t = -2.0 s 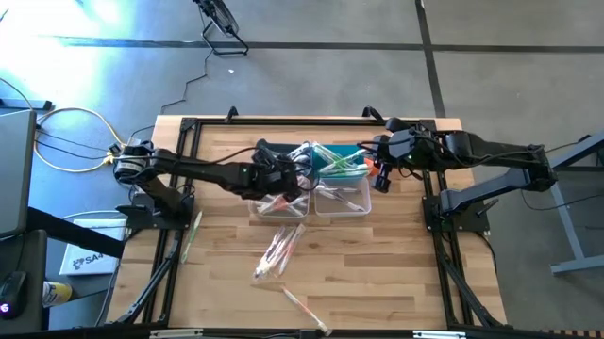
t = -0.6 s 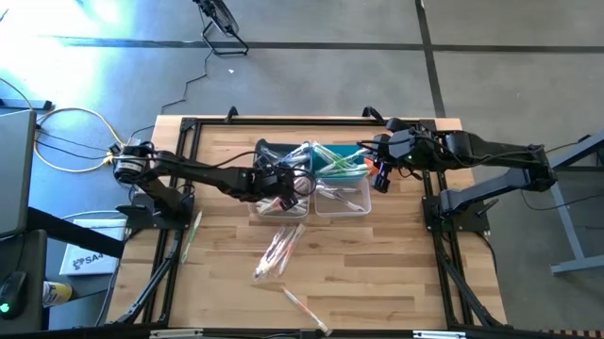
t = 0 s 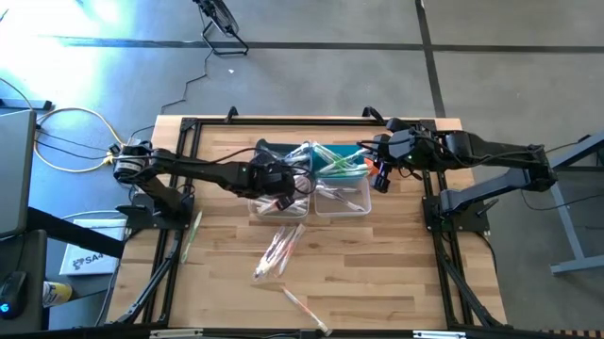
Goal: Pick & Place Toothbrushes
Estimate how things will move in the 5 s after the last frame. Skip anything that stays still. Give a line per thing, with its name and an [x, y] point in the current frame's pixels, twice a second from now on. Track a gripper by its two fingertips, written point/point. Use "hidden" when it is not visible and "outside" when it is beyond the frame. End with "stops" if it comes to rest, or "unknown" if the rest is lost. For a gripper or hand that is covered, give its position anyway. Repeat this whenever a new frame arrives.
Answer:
wrapped green toothbrush: [192, 236] [192, 236] [192, 236] [192, 236] [192, 236] [192, 236] [192, 236] [195, 237] [210, 240] [226, 243] [229, 244]
robot's left gripper: [280, 173]/[286, 181] [282, 178]/[288, 186] [272, 198]/[279, 203] [239, 221]/[246, 224] [217, 231]/[217, 231] [198, 242]/[198, 242] [185, 242]/[185, 242] [188, 240]/[188, 240] [200, 244]/[200, 244] [229, 253]/[229, 253] [225, 248]/[225, 248]

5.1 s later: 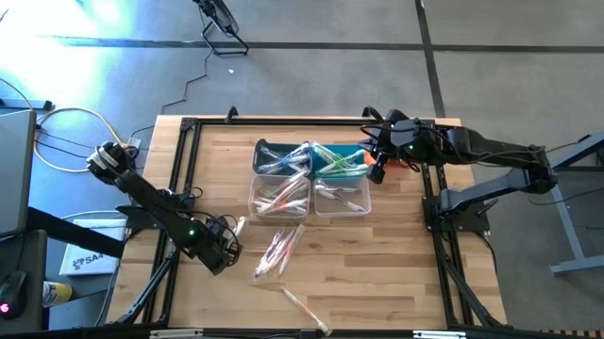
wrapped green toothbrush: [229, 244] [229, 244] [229, 244] [229, 244] [233, 244] [235, 245] [229, 241] [228, 223] [235, 201] [249, 192] [268, 182]
robot's left gripper: [225, 247]/[225, 247] [224, 247]/[224, 247] [221, 241]/[226, 242] [226, 237]/[232, 238] [230, 242]/[236, 244] [233, 243]/[234, 244] [227, 240]/[227, 240] [228, 223]/[228, 223] [237, 200]/[237, 200] [248, 193]/[248, 193] [271, 182]/[271, 182]
robot's right gripper: [359, 145]/[359, 144] [359, 145]/[359, 144] [357, 148]/[357, 147] [357, 147]/[357, 147] [357, 147]/[357, 147] [357, 147]/[357, 147] [358, 147]/[358, 146] [362, 146]/[362, 146] [362, 146]/[362, 146] [352, 146]/[352, 145] [336, 156]/[336, 155]

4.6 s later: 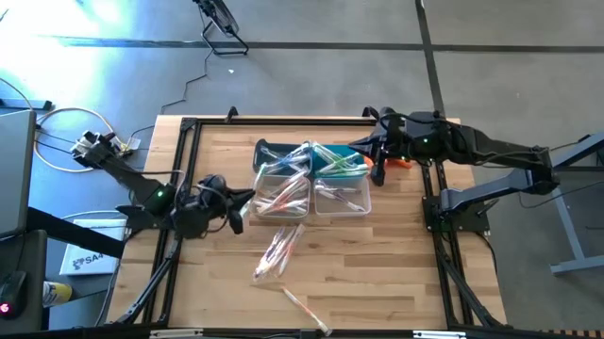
wrapped green toothbrush: [252, 191] [272, 180] [293, 169] [296, 169] [297, 171] [297, 173] [297, 173] [298, 173] [317, 156] [334, 154] [341, 159]
robot's left gripper: [253, 191]/[253, 191] [274, 181]/[274, 181] [286, 177]/[286, 178] [292, 176]/[292, 176] [292, 177]/[292, 177] [293, 178]/[293, 178] [293, 178]/[293, 178] [293, 178]/[293, 178] [291, 174]/[293, 181] stops
robot's right gripper: [350, 146]/[350, 146] [332, 160]/[332, 160] [315, 170]/[315, 170] [311, 169]/[311, 169] [300, 177]/[300, 167] [297, 174]/[296, 166] [297, 168]/[297, 167] [298, 171]/[298, 170] [313, 155]/[313, 154] [333, 143]/[333, 142] [344, 148]/[344, 147]

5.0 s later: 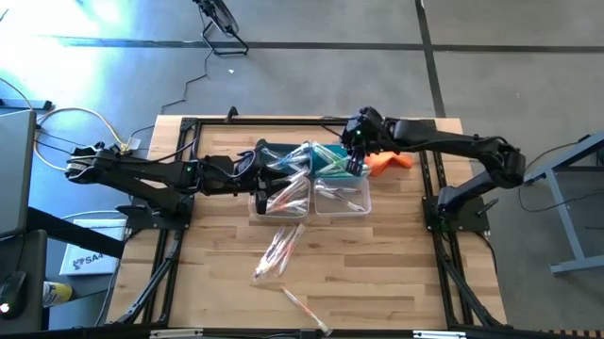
robot's left gripper: [289, 175]/[291, 182] [289, 175]/[291, 183] [289, 176]/[291, 183] [289, 176]/[291, 183] [289, 176]/[291, 183] [292, 194]/[293, 199] [300, 223]/[300, 229] [301, 239]/[305, 245] [280, 248]/[287, 252] [268, 244]/[276, 247] [270, 240]/[277, 243]
robot's right gripper: [344, 148]/[344, 147] [345, 155]/[345, 154] [341, 164]/[343, 156] [333, 150]/[336, 141] [353, 150]/[353, 145] [357, 153]/[357, 148] [357, 154]/[357, 149] [359, 158]/[359, 154] [358, 162]/[358, 158] stops

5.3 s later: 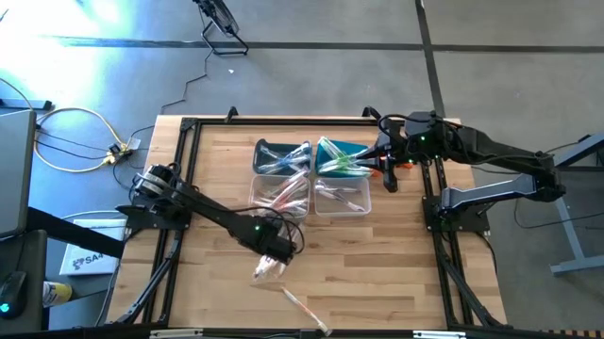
wrapped purple toothbrush: [270, 252] [270, 252] [270, 252] [267, 249] [264, 246] [273, 223] [289, 187] [300, 167] [301, 166] stops
robot's left gripper: [267, 245]/[274, 248] [267, 245]/[274, 249] [267, 246]/[274, 249] [270, 245]/[270, 245] [268, 241]/[268, 241] [271, 223]/[271, 223] [293, 184]/[293, 184] [302, 161]/[302, 161] stops
robot's right gripper: [357, 163]/[357, 159] [357, 163]/[357, 159] [357, 163]/[357, 159] [357, 163]/[357, 159] [357, 163]/[357, 159] [356, 162]/[356, 158] [352, 156]/[352, 152] [339, 152]/[339, 148] [312, 161]/[312, 148] [305, 159]/[305, 150] [306, 154]/[306, 154]

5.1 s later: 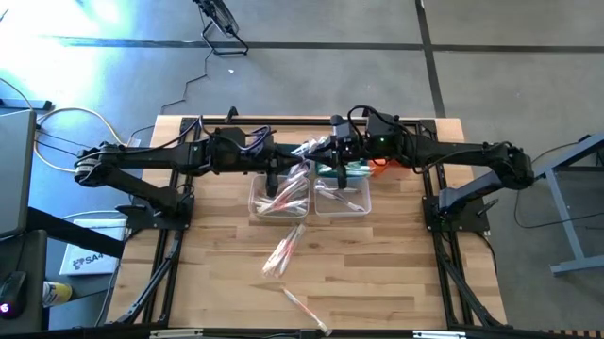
wrapped purple toothbrush: [303, 163] [305, 161] [324, 166] [337, 172] [339, 181] [340, 191] stops
robot's left gripper: [302, 160]/[302, 160] [299, 157]/[301, 163] [282, 151]/[284, 159] [278, 151]/[280, 158] [277, 152]/[279, 160] [276, 153]/[279, 160] [276, 153]/[279, 160] [276, 153]/[279, 160] [278, 160]/[280, 168] [277, 184]/[278, 187] [282, 207]/[282, 207]
robot's right gripper: [306, 154]/[306, 154] [306, 155]/[306, 154] [316, 157]/[316, 157] [340, 167]/[340, 166] [338, 186]/[338, 185] [334, 191]/[334, 190] [336, 193]/[337, 185] [331, 170]/[331, 166] [346, 149]/[346, 148] [366, 148]/[366, 148] [366, 150]/[366, 150]

